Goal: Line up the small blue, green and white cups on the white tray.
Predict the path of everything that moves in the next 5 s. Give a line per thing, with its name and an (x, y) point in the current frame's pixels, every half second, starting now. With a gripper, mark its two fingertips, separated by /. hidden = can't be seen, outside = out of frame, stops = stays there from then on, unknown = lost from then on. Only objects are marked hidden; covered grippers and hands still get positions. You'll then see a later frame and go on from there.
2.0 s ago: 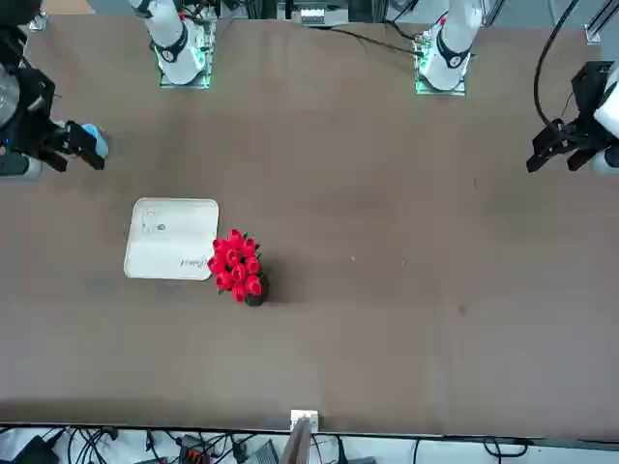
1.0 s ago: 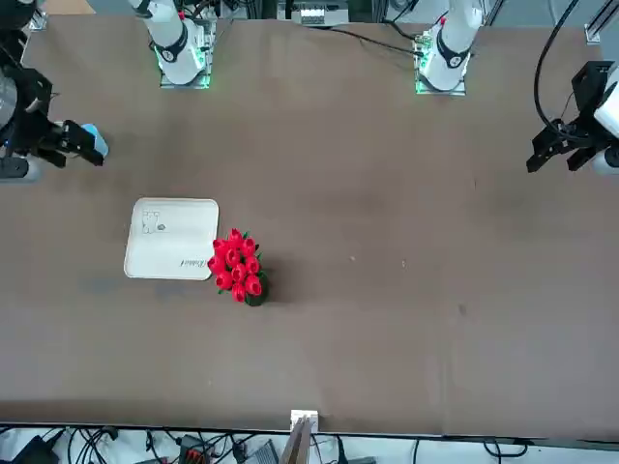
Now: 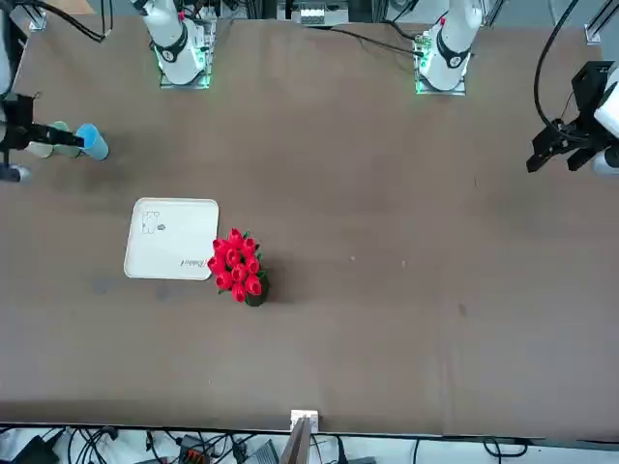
small blue cup: (92, 141) (92, 141) (92, 141) (92, 141) (92, 141) (90, 142) (87, 143) (90, 171) (127, 207) (175, 226) (193, 231)
left gripper: (83, 143)/(73, 136) (93, 141)/(78, 141) (104, 138)/(82, 146) (111, 138)/(86, 150) (111, 143)/(89, 148) (106, 144)/(88, 148) (98, 143)/(82, 147) (102, 165)/(84, 172) (141, 197)/(122, 213) (190, 214)/(173, 235) (208, 221)/(191, 241)

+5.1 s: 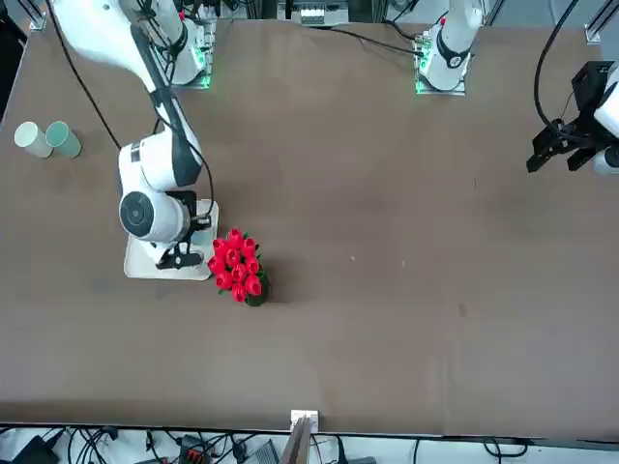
left gripper: (210, 222)/(192, 242) (212, 227)/(193, 244) (215, 229)/(193, 247) (175, 212)/(153, 220) (135, 195)/(113, 193) (95, 178)/(73, 166) (51, 172)/(31, 151) (32, 166)/(21, 136) (41, 159)/(36, 126) (54, 158)/(52, 126) (61, 157)/(57, 131)

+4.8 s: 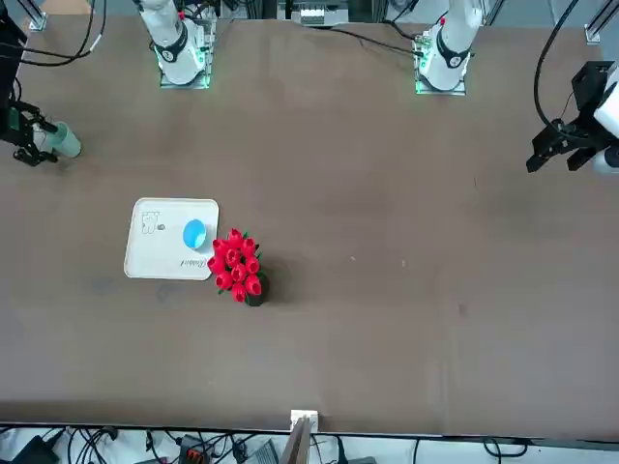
small green cup: (63, 139) (64, 137) (62, 133) (63, 144) (91, 178) (134, 206) (156, 222) (162, 229) (163, 231) stops
left gripper: (58, 160)/(57, 129) (63, 154)/(58, 134) (64, 148)/(56, 134) (65, 160)/(54, 145) (95, 196)/(85, 180) (139, 225)/(130, 211) (159, 240)/(152, 227) (165, 246)/(158, 233) (167, 248)/(160, 235) stops

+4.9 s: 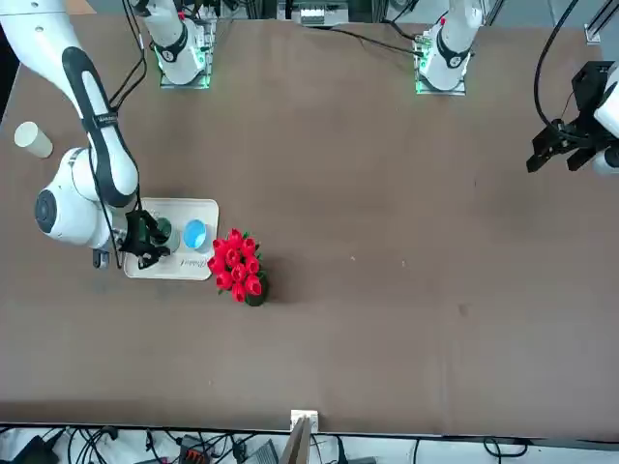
small white cup: (33, 139) (33, 139) (33, 139) hidden (33, 139) (33, 139) (33, 139) (34, 140) (34, 141) (35, 141) (48, 156)
left gripper: (170, 252)/(165, 236) (156, 254)/(154, 225) (131, 251)/(131, 213) (73, 219)/(74, 184) (36, 184)/(37, 150) (30, 169)/(32, 139) (29, 161)/(30, 131) (32, 160)/(29, 136) (35, 158)/(28, 140) (37, 157)/(27, 143) (51, 174)/(39, 159)

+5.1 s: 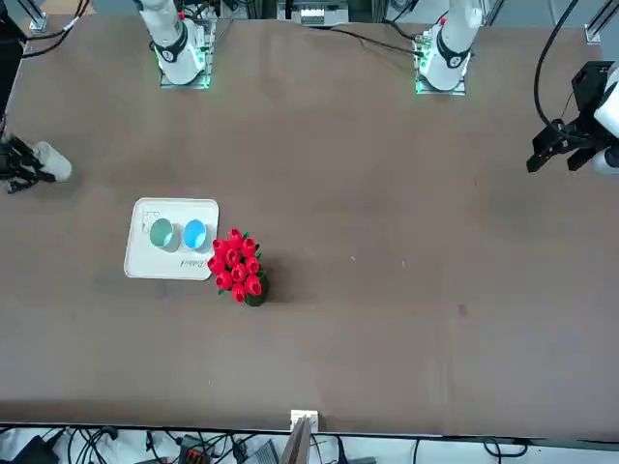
small white cup: (52, 161) (86, 195) (114, 216) (133, 229) (135, 230) stops
left gripper: (55, 179)/(44, 164) (91, 214)/(80, 199) (117, 235)/(110, 221) (135, 246)/(130, 234) (137, 248)/(131, 235) (137, 251)/(134, 236) (137, 258)/(138, 236) (123, 250)/(118, 225) (104, 237)/(90, 210) (95, 220)/(73, 198) (96, 199)/(67, 189)

